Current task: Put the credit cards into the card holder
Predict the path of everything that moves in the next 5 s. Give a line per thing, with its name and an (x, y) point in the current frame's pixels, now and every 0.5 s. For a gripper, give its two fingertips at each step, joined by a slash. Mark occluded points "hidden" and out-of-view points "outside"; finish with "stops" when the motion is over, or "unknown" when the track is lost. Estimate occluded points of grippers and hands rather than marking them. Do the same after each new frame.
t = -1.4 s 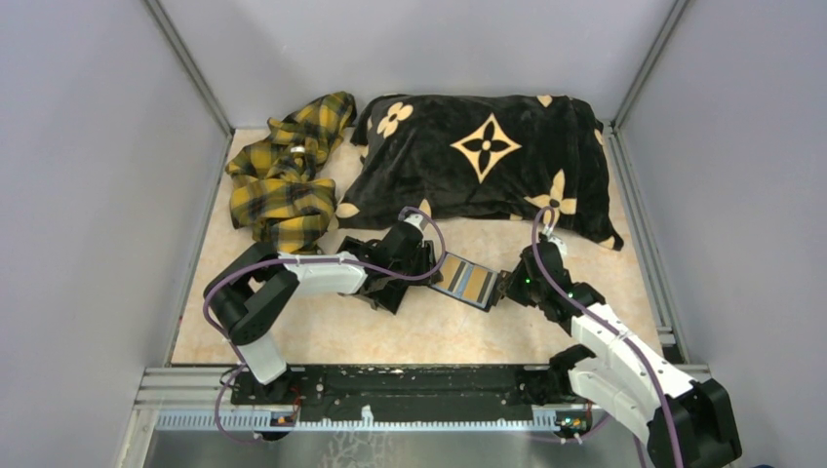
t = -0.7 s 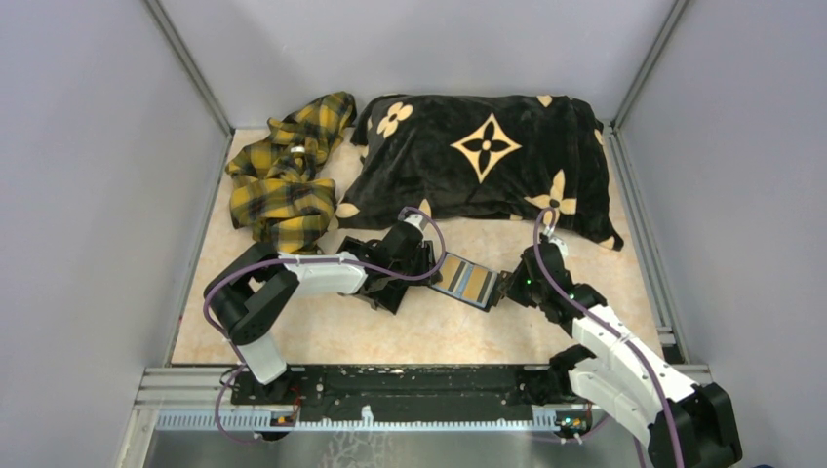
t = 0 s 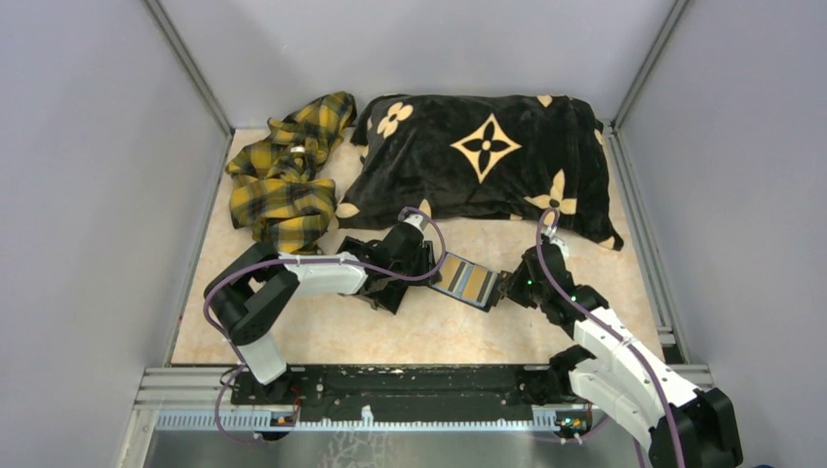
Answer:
black credit card: (500, 286) (500, 286) (500, 287) (499, 287) (495, 286) (489, 283) (477, 269) (473, 266) (473, 267) (474, 271) (474, 274)
robot's right gripper: (501, 286)/(501, 286) (500, 287)/(500, 287) (500, 287)/(500, 287) (498, 289)/(498, 289) (495, 286)/(495, 286) (489, 285)/(489, 285) (480, 265)/(480, 265) (474, 264)/(474, 264) (475, 266)/(475, 266) (481, 271)/(481, 271) (475, 273)/(475, 273)

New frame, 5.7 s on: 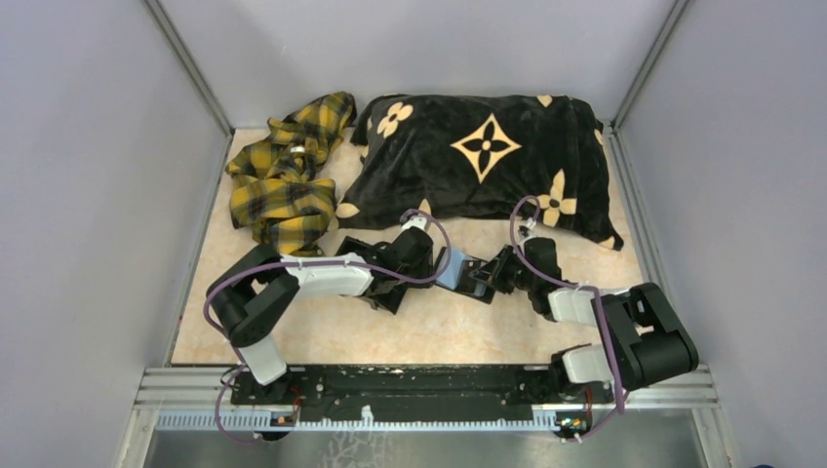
robot's left gripper: (425, 276)/(433, 277) (422, 275)/(430, 275) (425, 275)/(429, 275) (427, 275)/(431, 276) (432, 276)/(434, 276) (432, 277)/(433, 277) (433, 283)/(433, 283) (435, 286)/(435, 286) (439, 291)/(439, 291) stops
robot's right gripper: (471, 274)/(471, 274) (472, 273)/(472, 273) (470, 270)/(473, 272) (462, 267)/(471, 272) (450, 265)/(468, 272) (450, 265)/(469, 272) (453, 268)/(473, 275) (457, 272)/(475, 279) (454, 274)/(470, 280) (454, 278)/(470, 283) (447, 279)/(468, 285)

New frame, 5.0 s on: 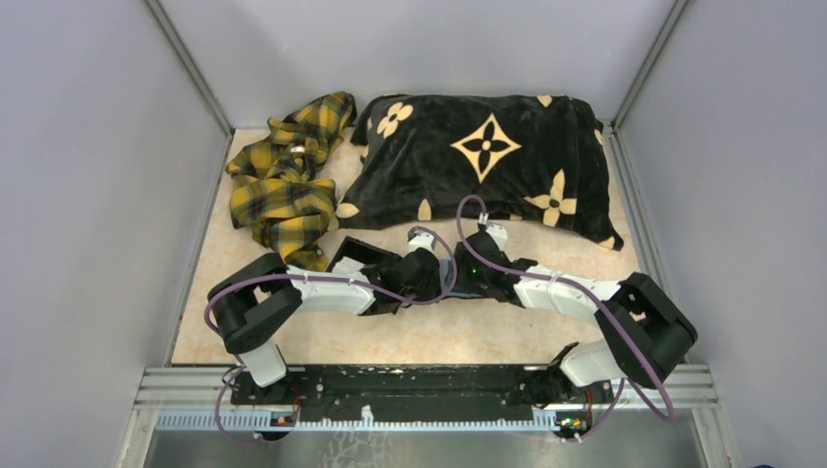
robot's left gripper: (441, 292)/(441, 292) (440, 292)/(440, 292) (437, 296)/(438, 296) (422, 302)/(429, 303) (423, 301)/(430, 302) (427, 299)/(434, 300) (430, 298)/(437, 298) (441, 295)/(444, 295) (448, 295)/(451, 295) (448, 295)/(450, 296) (425, 302)/(433, 302)
robot's right gripper: (446, 279)/(467, 285) (447, 281)/(465, 284) (445, 286)/(468, 289) (454, 285)/(478, 289) (486, 293)/(513, 298) (500, 288)/(524, 294) (507, 283)/(511, 284) (501, 260)/(502, 260) (471, 270)/(472, 270) (455, 283)/(456, 283) (452, 288)/(453, 288)

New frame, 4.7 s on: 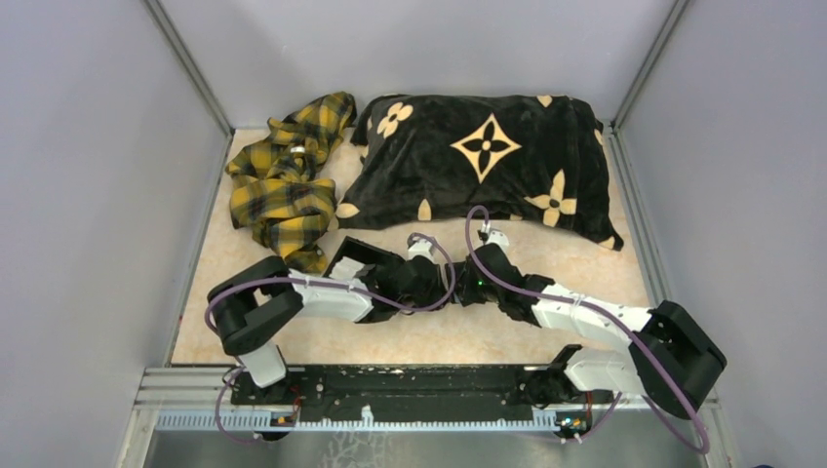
black card holder: (460, 282) (466, 282) (468, 281) (469, 281) (469, 281) (469, 281) (469, 281) (469, 281) (468, 281) (474, 266) (487, 242)
robot's left gripper: (444, 298)/(448, 299) (417, 291)/(432, 293) (431, 272)/(448, 275) (442, 269)/(458, 272) (453, 266)/(462, 267) (455, 266)/(461, 266) (454, 266)/(460, 266) (454, 266)/(459, 267) (453, 269)/(457, 269) (450, 267)/(460, 268) (420, 275)/(437, 275)
robot's right gripper: (454, 287)/(455, 287) (452, 289)/(453, 289) (452, 290)/(453, 290) (453, 292)/(453, 292) (451, 293)/(454, 293) (452, 287)/(467, 289) (481, 279)/(498, 284) (476, 281)/(490, 288) (471, 280)/(479, 285) (472, 281)/(473, 281) (494, 243)/(495, 243)

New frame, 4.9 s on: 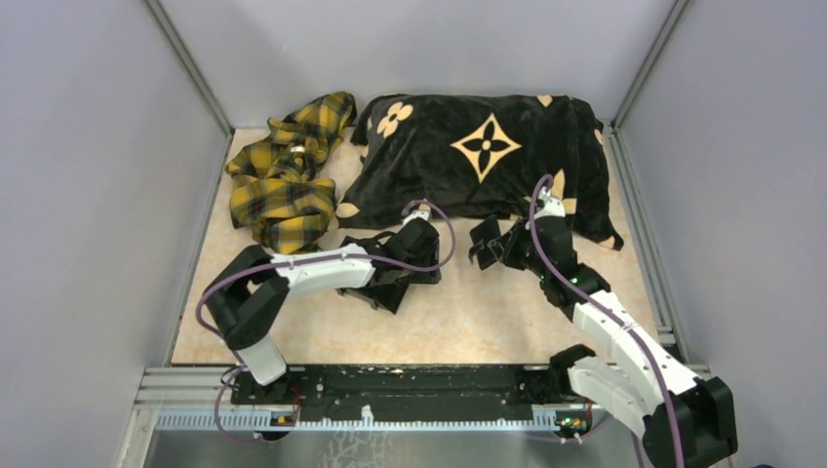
black card holder: (487, 242) hidden (455, 275) (454, 278) stops
robot's left gripper: (423, 275)/(439, 275) (405, 283)/(423, 283) (378, 295)/(395, 293) (369, 299)/(387, 297) (411, 286)/(430, 287) (423, 291)/(445, 293) (423, 283)/(441, 282) (430, 283)/(447, 282) (432, 283)/(448, 282) (435, 282)/(450, 281) (439, 282)/(450, 282)
robot's right gripper: (493, 244)/(494, 244) (492, 264)/(494, 264) (464, 276)/(466, 275) (432, 293)/(452, 287) (444, 281)/(467, 279) (476, 275)/(497, 276) (475, 266)/(492, 268) (480, 270)/(490, 271) (480, 269)/(481, 269) (473, 269)/(473, 269) (465, 270)/(465, 270)

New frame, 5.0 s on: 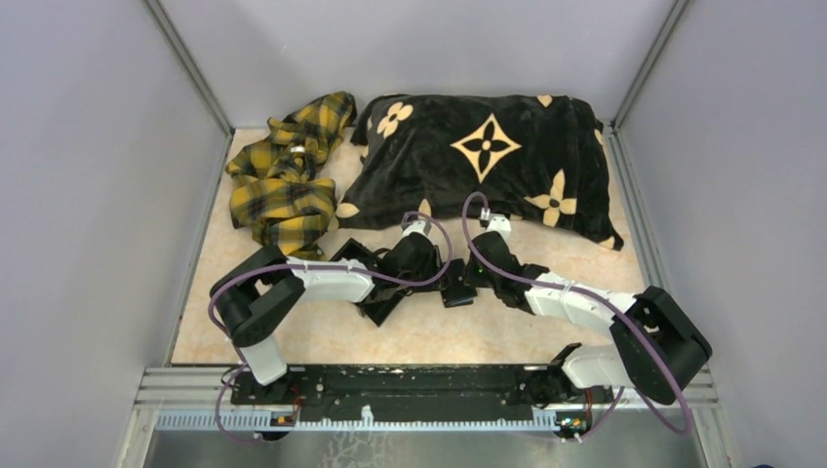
black card holder: (457, 283) (457, 283) (457, 283) (457, 283) (457, 284) (457, 286) (474, 294) (485, 296) stops
robot's left gripper: (439, 282)/(450, 282) (440, 282)/(449, 282) (440, 282)/(450, 282) (440, 282)/(450, 282) (441, 283)/(450, 282) (441, 283)/(450, 282) (438, 283)/(453, 282) (438, 283)/(453, 282) (440, 284)/(455, 284) (458, 292)/(472, 294) (464, 291)/(478, 293)
robot's right gripper: (465, 270)/(465, 270) (460, 272)/(460, 272) (458, 271)/(458, 271) (458, 272)/(458, 272) (460, 274)/(460, 274) (454, 278)/(454, 278) (471, 279)/(483, 283) (474, 278)/(486, 280) (480, 268)/(492, 271) (497, 286)/(509, 288) (501, 291)/(507, 293)

